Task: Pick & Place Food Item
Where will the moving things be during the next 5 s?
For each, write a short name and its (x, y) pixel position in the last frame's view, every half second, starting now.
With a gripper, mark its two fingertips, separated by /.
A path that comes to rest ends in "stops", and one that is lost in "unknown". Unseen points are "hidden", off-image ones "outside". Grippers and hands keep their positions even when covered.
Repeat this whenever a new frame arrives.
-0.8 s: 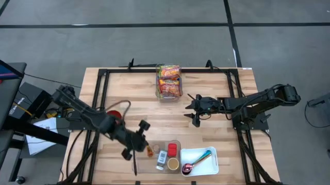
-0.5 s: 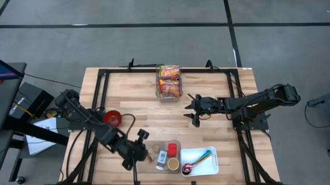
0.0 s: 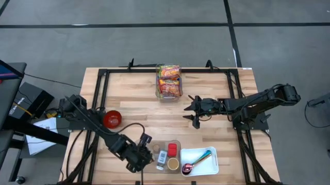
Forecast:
robot's left gripper: (148, 154)/(148, 154) (148, 149)/(148, 149) (150, 147)/(150, 147) (149, 145)/(148, 148) (140, 137)/(139, 141) (141, 121)/(141, 123) (143, 111)/(143, 111) (135, 114)/(135, 114) (132, 116)/(132, 116) stops
robot's right gripper: (183, 116)/(184, 110) (183, 116)/(184, 110) (183, 116)/(184, 110) (183, 116)/(184, 110) (184, 117)/(185, 111) (185, 113)/(187, 107) (185, 112)/(187, 105) (183, 110)/(185, 104) (183, 107)/(185, 101) (182, 108)/(183, 102) (183, 106)/(182, 99)

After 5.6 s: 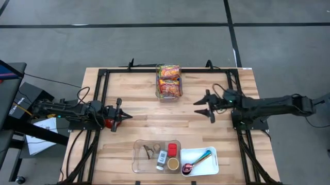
robot's right gripper: (193, 111)/(192, 104) (205, 113)/(204, 107) stops

